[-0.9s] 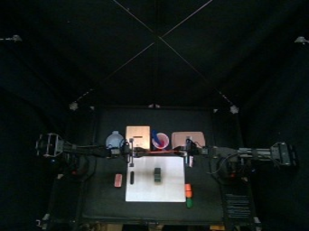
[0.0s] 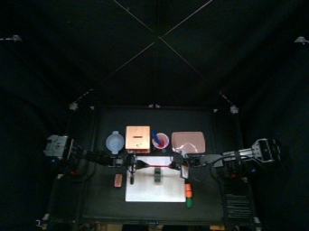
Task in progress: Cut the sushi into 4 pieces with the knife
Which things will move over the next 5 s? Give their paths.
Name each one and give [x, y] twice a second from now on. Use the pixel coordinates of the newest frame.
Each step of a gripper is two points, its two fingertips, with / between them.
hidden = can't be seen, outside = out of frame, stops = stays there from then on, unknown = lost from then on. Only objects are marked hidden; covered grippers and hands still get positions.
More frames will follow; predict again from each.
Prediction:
red knife: [159, 166] [158, 168] [157, 169] [158, 170] [157, 172] [158, 169] [160, 173] [160, 175] [159, 177] [159, 173] [159, 170]
sushi piece: [157, 171] [157, 171] [157, 171] [157, 170] [158, 168] [158, 165] stops
sushi piece: [157, 174] [157, 174] [157, 174] [158, 175] [158, 177] [158, 177] [158, 177] [158, 177] [157, 175] [157, 171] [157, 167]
robot's left gripper: [146, 164]/[146, 164] [145, 166]/[145, 167] [148, 167]/[148, 167] [148, 168]/[148, 169] [147, 170]/[147, 171] [148, 165]/[148, 166] [147, 174]/[147, 175] [148, 178]/[148, 179] [148, 179]/[148, 179] [148, 170]/[148, 170] [147, 172]/[147, 173]

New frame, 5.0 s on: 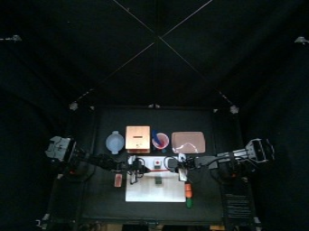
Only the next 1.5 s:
red knife: [159, 170] [160, 176] [161, 180] [161, 181]
robot's left gripper: [147, 172]/[147, 173] [147, 180]/[147, 180] stops
robot's right gripper: [172, 172]/[172, 172] [173, 177]/[173, 177] stops

